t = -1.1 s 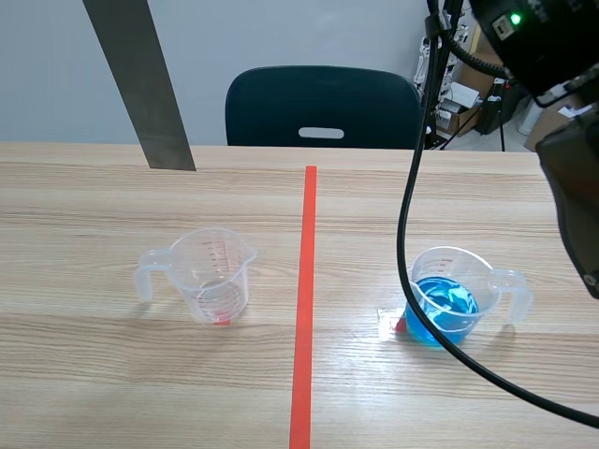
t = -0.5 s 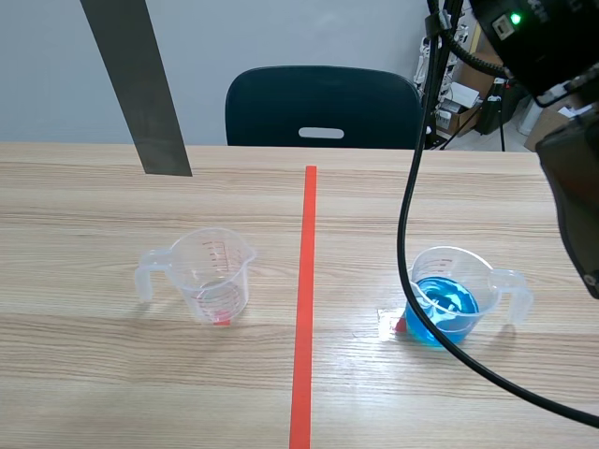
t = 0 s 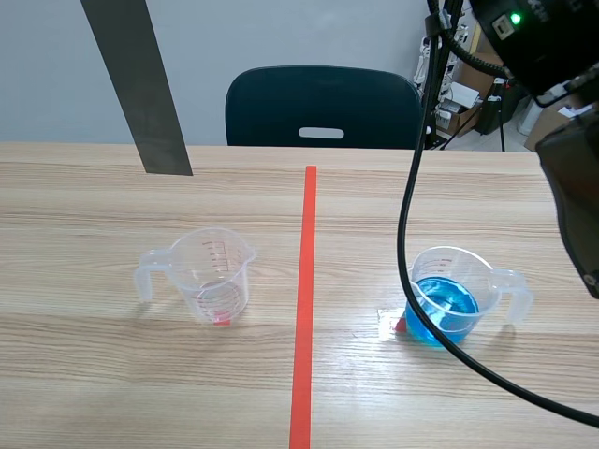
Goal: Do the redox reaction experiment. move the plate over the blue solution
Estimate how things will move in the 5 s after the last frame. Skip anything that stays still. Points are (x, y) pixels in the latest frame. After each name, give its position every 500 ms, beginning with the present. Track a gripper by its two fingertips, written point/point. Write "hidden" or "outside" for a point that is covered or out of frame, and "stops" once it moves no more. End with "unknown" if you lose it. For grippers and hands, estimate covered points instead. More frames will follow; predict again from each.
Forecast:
dark metal plate: (138, 75) (138, 74) (176, 69) (256, 95) (335, 121) (412, 137) (480, 113) (517, 105) (532, 107) (537, 108) (536, 109)
robot's left gripper: outside outside outside (66, 246)/(94, 282) (186, 228)/(186, 228) (223, 204)/(223, 204) (287, 191)/(287, 191) (318, 167)/(318, 167) (347, 169)/(347, 169) (383, 147)/(383, 147) (397, 146)/(397, 146)

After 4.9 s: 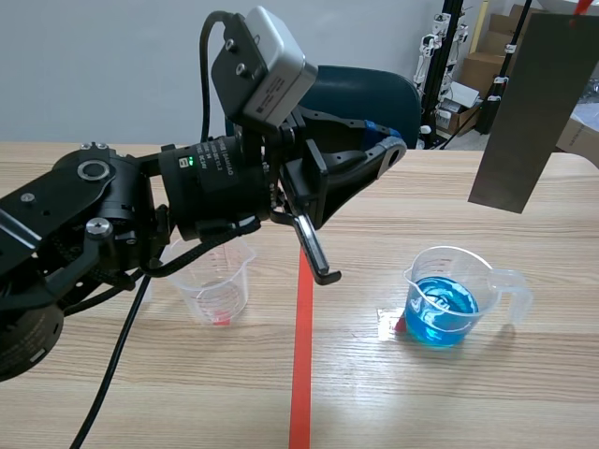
robot's left gripper: (397, 146)/(397, 146) (400, 156)/(400, 156) (412, 172)/(412, 172) stops

